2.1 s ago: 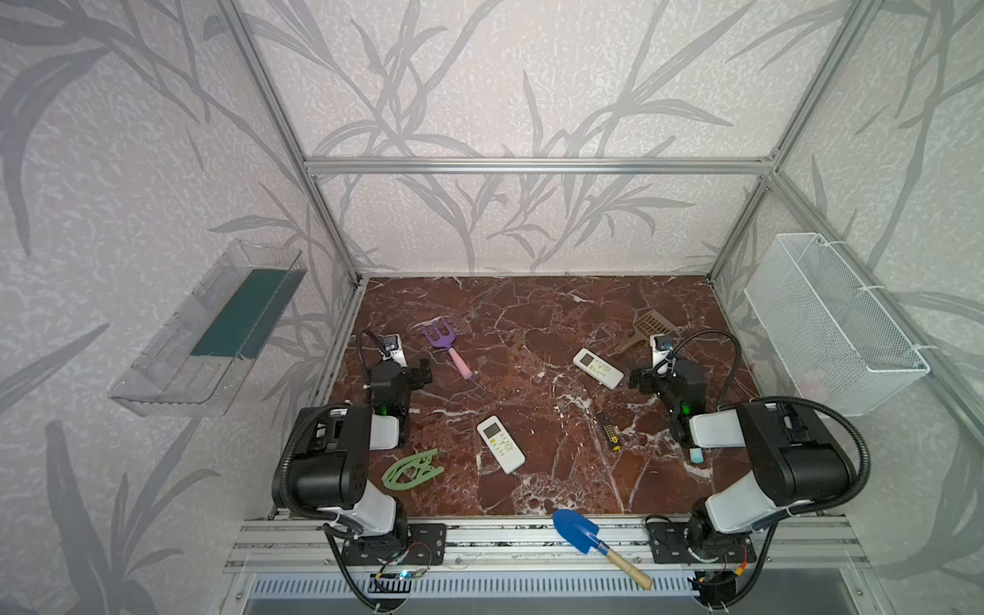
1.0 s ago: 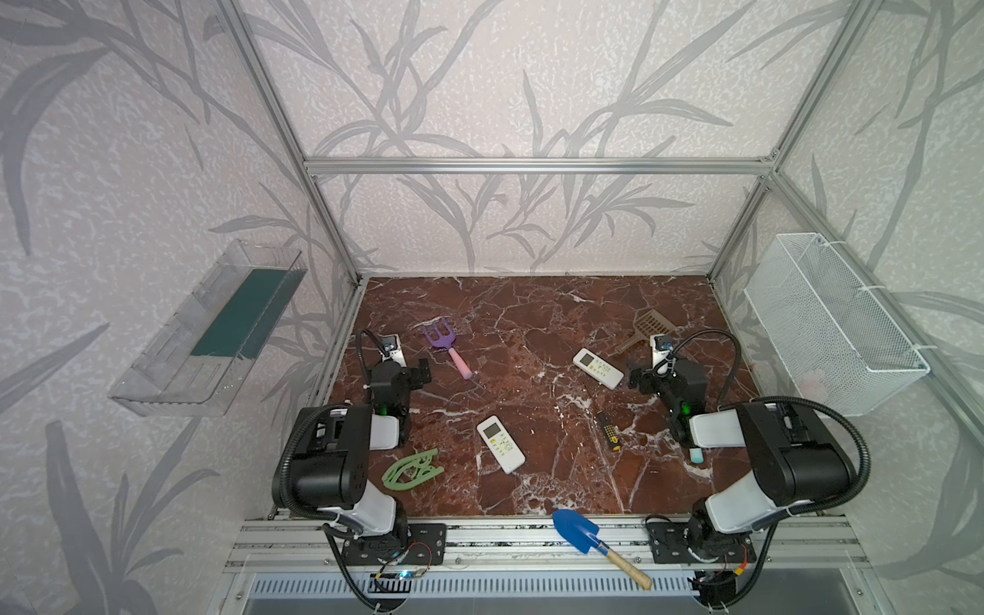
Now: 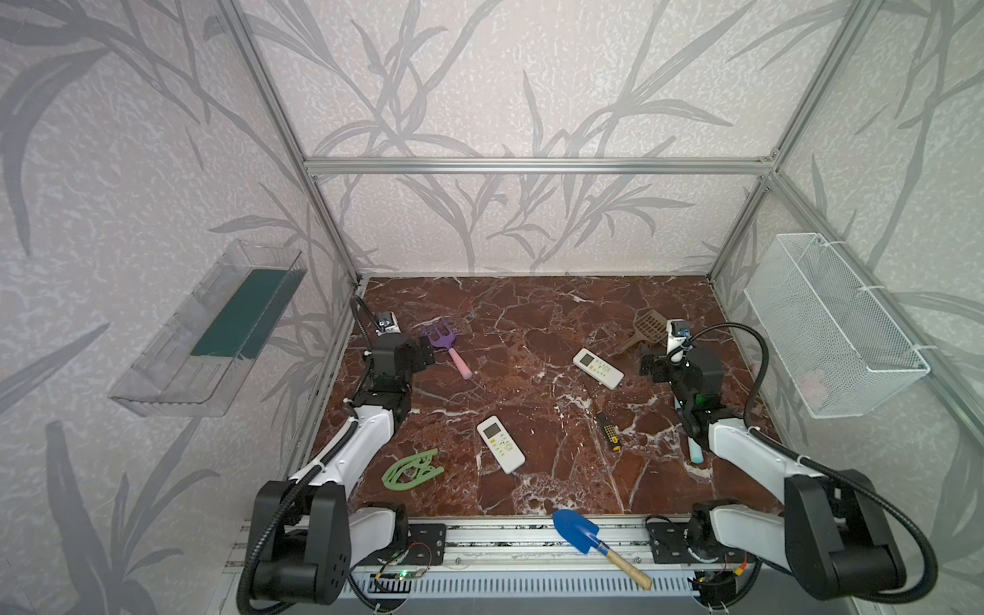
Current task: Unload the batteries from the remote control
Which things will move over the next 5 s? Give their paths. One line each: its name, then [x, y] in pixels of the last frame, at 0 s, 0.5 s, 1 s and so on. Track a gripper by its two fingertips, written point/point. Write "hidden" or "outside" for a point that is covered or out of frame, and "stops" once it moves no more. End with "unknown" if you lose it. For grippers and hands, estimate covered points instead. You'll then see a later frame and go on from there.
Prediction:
white remote control: [500, 443] [500, 443] [500, 443] [500, 443] [500, 442] [507, 433] [525, 392] [538, 355] stops
robot's left gripper: [385, 347]/[423, 337] [428, 391]/[463, 374] [469, 419]/[505, 401] [478, 439]/[512, 419] [487, 444]/[509, 430] [497, 434]/[514, 424] [518, 382]/[534, 373] [531, 349]/[543, 341] [539, 348]/[550, 340] stops
robot's right gripper: [641, 344]/[680, 341] [631, 348]/[669, 348] [604, 371]/[641, 367] [599, 373]/[635, 368] [598, 371]/[634, 365] [587, 378]/[620, 371] [570, 383]/[595, 369] [555, 375]/[569, 364] [552, 361]/[566, 352] [547, 356]/[558, 348] [547, 357]/[553, 352]

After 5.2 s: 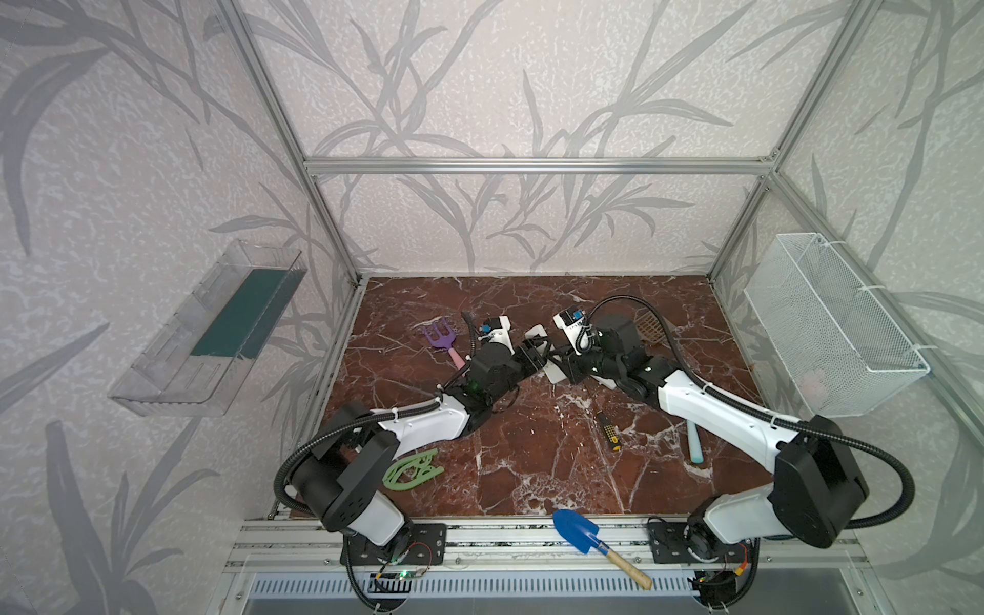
white remote control: [544, 354] [543, 352] [534, 341] [534, 336] [535, 338] [534, 340] [532, 342] [528, 344] [523, 342] [530, 344] [534, 343]
robot's left gripper: [540, 348]/[551, 341] [537, 347]/[553, 337] [518, 335]/[541, 318] [507, 345]/[530, 323] [511, 344]/[529, 327] [512, 338]/[522, 327] [518, 331]/[522, 327] [515, 335]/[518, 331] [512, 330]/[514, 327] [520, 332]/[522, 330] [521, 329]/[524, 328]
robot's right gripper: [547, 355]/[552, 351] [546, 353]/[550, 350] [555, 353]/[559, 349] [549, 348]/[552, 343] [537, 345]/[540, 341] [534, 346]/[536, 343] [535, 346]/[537, 343] [531, 356]/[543, 339] [556, 344]/[577, 319] [570, 347]/[589, 343] [562, 348]/[573, 354]

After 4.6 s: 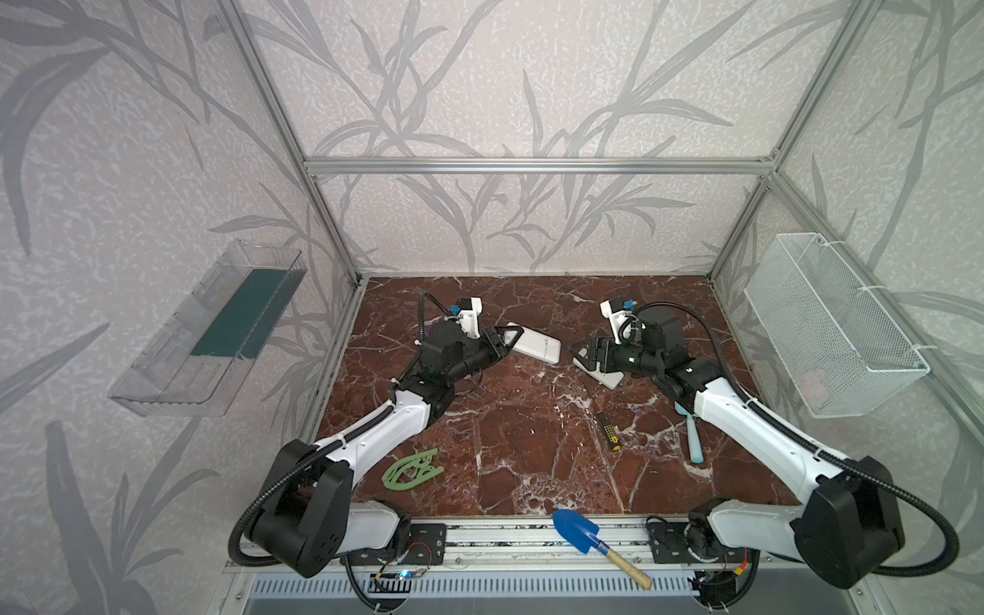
white battery cover: [552, 352] [554, 349] [556, 349] [557, 348] [557, 347] [557, 346] [558, 346] [557, 344] [557, 345] [561, 349] [574, 353]
robot's right gripper: [568, 348]/[586, 347] [561, 346]/[571, 352] [557, 343]/[565, 348] [549, 343]/[557, 347] [551, 344]/[557, 347] [554, 343]/[560, 345] stops

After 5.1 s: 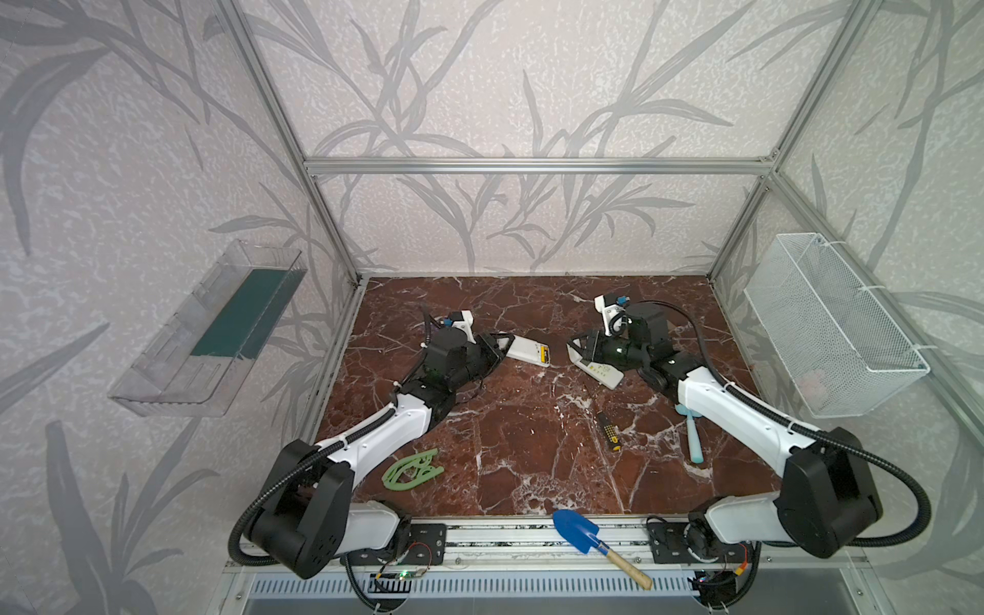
white remote control: [523, 349] [520, 361] [518, 364] [515, 368] [513, 371] [511, 374] [512, 377] [515, 374] [515, 372] [523, 380] [530, 389]
white battery cover: [577, 354] hidden hidden hidden hidden hidden [546, 364] hidden hidden hidden hidden
robot's left gripper: [511, 340]/[513, 337] [511, 350]/[514, 348] [512, 353]/[515, 351] [508, 360]/[511, 358] [505, 361]/[508, 359] [503, 364]/[506, 362] [507, 365]/[510, 363] [512, 363]/[515, 362] [513, 363]/[515, 362] [510, 362]/[513, 360] [473, 376]/[499, 361]
robot's right gripper: [569, 340]/[571, 340] [622, 362]/[624, 363] [588, 376]/[590, 376] [550, 356]/[551, 355] [538, 358]/[547, 355] [534, 355]/[549, 349] [535, 375]/[547, 353] [516, 390]/[525, 356] [509, 383]/[517, 358] [506, 382]/[510, 363] [519, 397]/[522, 378]

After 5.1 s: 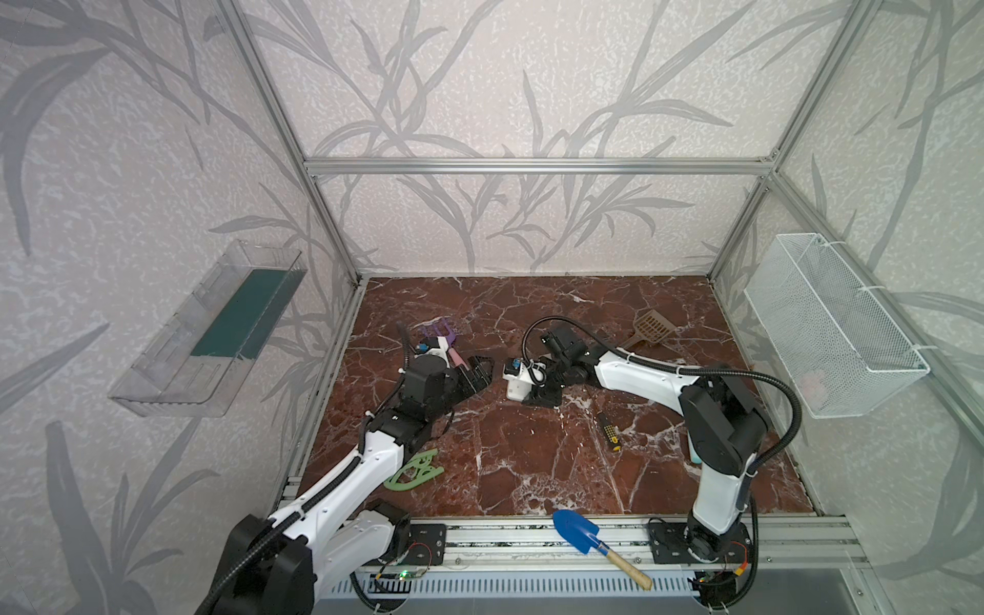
robot's left gripper: [467, 376]/[493, 361] [456, 371]/[484, 357] [455, 371]/[482, 357] [453, 372]/[481, 357] [452, 373]/[479, 357] [452, 374]/[479, 358] [449, 377]/[478, 362] [459, 369]/[488, 356] [477, 375]/[504, 364] [486, 376]/[513, 364] [492, 374]/[518, 363]
robot's right gripper: [523, 402]/[524, 383] [526, 413]/[524, 394] [522, 419]/[519, 401] [519, 419]/[516, 401] [519, 419]/[516, 401] [518, 420]/[515, 400] [521, 413]/[521, 390] [557, 392]/[575, 377] [603, 427]/[623, 423] [602, 431]/[612, 429] [590, 434]/[597, 431]

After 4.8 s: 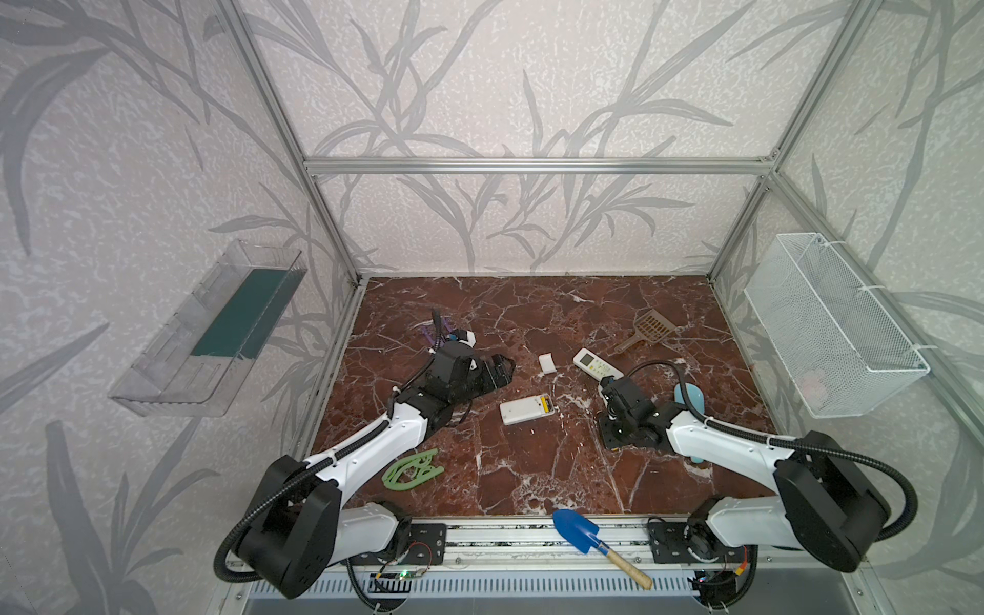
black and yellow screwdriver: [607, 430] [583, 420] [570, 398] [562, 392] [559, 387] [551, 375] [549, 368] [549, 366] [551, 366] [551, 361] [550, 375]
robot's left gripper: [487, 376]/[515, 364] [507, 372]/[529, 363] [525, 356]/[539, 349] [528, 351]/[538, 345] [537, 343]/[537, 343] [528, 337]/[528, 337] [521, 334]/[522, 334] [524, 333]/[524, 333] [524, 332]/[524, 332] [523, 330]/[523, 330] [503, 343]/[512, 321]
robot's right gripper: [600, 432]/[607, 430] [576, 414]/[583, 409] [560, 386]/[567, 381] [555, 388]/[562, 382] [551, 387]/[557, 381] [547, 385]/[561, 370] [560, 390]/[577, 366] [552, 379]/[566, 358] [548, 373]/[560, 357] [549, 368]/[554, 360] [550, 382]/[555, 374]

